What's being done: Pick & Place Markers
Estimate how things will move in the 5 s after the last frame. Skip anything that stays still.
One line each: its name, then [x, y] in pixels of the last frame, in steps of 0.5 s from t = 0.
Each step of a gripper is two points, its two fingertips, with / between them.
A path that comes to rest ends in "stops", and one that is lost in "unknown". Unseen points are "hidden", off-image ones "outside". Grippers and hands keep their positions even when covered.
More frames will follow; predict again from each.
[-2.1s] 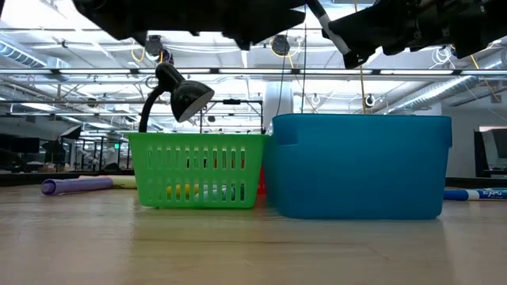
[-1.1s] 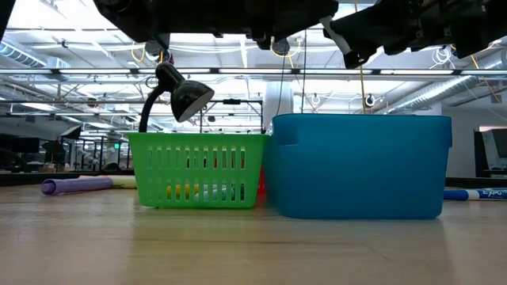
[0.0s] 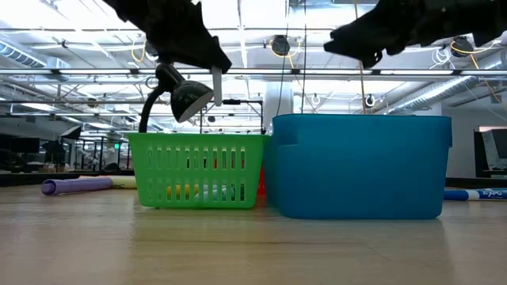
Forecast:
black-capped white marker: [216, 77] [194, 112] [183, 127] [190, 166] [195, 192] stops
robot's left gripper: [228, 68]/[229, 66] [200, 105]/[200, 101] [200, 98]/[200, 93] [204, 100]/[204, 83] [234, 64]/[235, 44] [235, 68]/[238, 51] stops
robot's right gripper: [326, 46]/[322, 56] [338, 18]/[333, 27] [342, 10]/[337, 18] [341, 17]/[336, 26] [348, 101]/[353, 100] [364, 167]/[371, 165] [373, 186]/[379, 183] [369, 176]/[375, 174] [380, 184]/[385, 181] [380, 189]/[385, 188] [385, 191]/[385, 191]

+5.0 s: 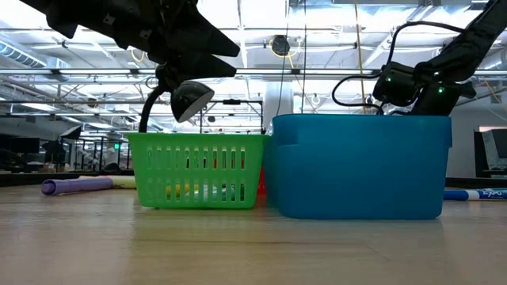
green marker: hidden hidden [338, 44] [333, 12] [326, 5] [329, 3] hidden hidden [207, 128] [198, 155] [190, 182]
robot's left gripper: [235, 69]/[237, 52] [235, 69]/[237, 53] [241, 49]/[247, 31] outside outside outside outside [247, 13]/[248, 12] [235, 103]/[236, 100] [223, 106]/[224, 102] [221, 108]/[223, 101]
robot's right gripper: [385, 191]/[385, 191] [350, 152]/[350, 152] [331, 70]/[330, 71] [328, 9]/[325, 11] [317, 5]/[315, 7] [318, 5]/[315, 8] [313, 18]/[306, 26] [319, 40]/[316, 51] [337, 27]/[332, 37] [340, 34]/[336, 44] [341, 39]/[337, 50]

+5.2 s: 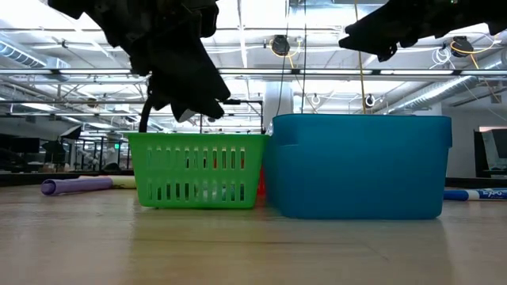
red-capped white marker: hidden hidden hidden hidden hidden hidden hidden hidden hidden [317, 30] [298, 25]
robot's left gripper: [223, 113]/[227, 98] [222, 32]/[223, 12] [204, 19]/outside [204, 29]/[203, 7] [203, 30]/[203, 8] [203, 30]/[203, 8] [203, 30]/[203, 8] [202, 36]/[201, 15] [206, 40]/[207, 20] [251, 27]/[257, 7] [292, 12]/outside
robot's right gripper: [341, 39]/[337, 50] [350, 97]/[355, 96] [365, 157]/[374, 155] [370, 180]/[378, 178] [379, 188]/[386, 185] [377, 190]/[386, 188] [376, 186]/[380, 185] [364, 184]/[365, 184] [327, 108]/[327, 109] [313, 38]/[312, 39] [287, 42]/[286, 43]

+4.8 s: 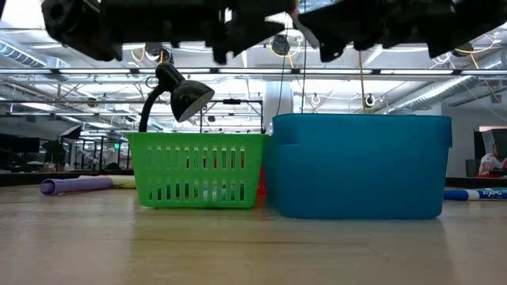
red-capped white marker: [301, 23] [292, 28] [296, 20] [297, 20] [294, 8] [230, 58] [209, 124] [190, 192] stops
robot's left gripper: [281, 23]/[289, 5] [294, 16]/outside [294, 14]/outside outside outside [247, 45]/[247, 42] [221, 108]/[221, 99] [225, 110]/[223, 92] [231, 103]/[230, 85] stops
robot's right gripper: [294, 35]/[293, 36] [287, 40]/[286, 41] [289, 29]/[288, 30] [289, 30]/[288, 31] [290, 49]/[287, 52] [304, 89]/[302, 91] [317, 62]/[315, 68] [321, 85]/[322, 87] [358, 145]/[365, 141] [384, 170]/[394, 167] [397, 182]/[406, 179]

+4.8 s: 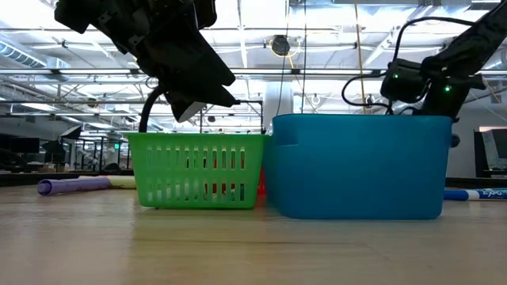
pink marker: hidden hidden hidden hidden hidden hidden hidden hidden [345, 108] [329, 70] [313, 32]
robot's left gripper: [233, 100]/[232, 83] [233, 100]/[232, 84] [235, 99]/[234, 83] [235, 99]/[234, 83] [235, 99]/[234, 83] [235, 99]/[234, 83] [235, 99]/[234, 83] [235, 99]/[234, 83] [247, 84]/[248, 70] [268, 42]/[275, 25] outside
robot's right gripper: [394, 179]/[404, 175] [390, 183]/[398, 180] [388, 185]/[396, 184] [391, 185]/[392, 184] [364, 173]/[365, 174] [349, 158]/[349, 158] [340, 144]/[340, 145] [337, 137]/[337, 137] [339, 113]/[338, 114] [340, 41]/[338, 43] [314, 29]/[312, 31]

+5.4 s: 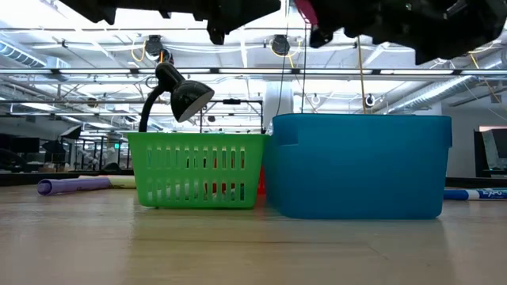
pink marker: [300, 2] [293, 2] [285, 2] [274, 5] [212, 106] [198, 136] [204, 160] [211, 189] stops
robot's left gripper: [277, 0]/outside outside outside outside [236, 81]/[236, 78] [211, 115]/[212, 112] [212, 120]/[214, 103] [227, 102]/[228, 80] stops
robot's right gripper: [289, 0]/[287, 2] [271, 5]/[270, 7] [272, 7]/[270, 9] [270, 57]/[265, 66] [303, 76]/[302, 81] [317, 76]/[316, 82] [322, 96]/[326, 96] [365, 155]/[374, 151] [383, 180]/[394, 179] [385, 186]/[395, 185] [380, 185]/[389, 184]

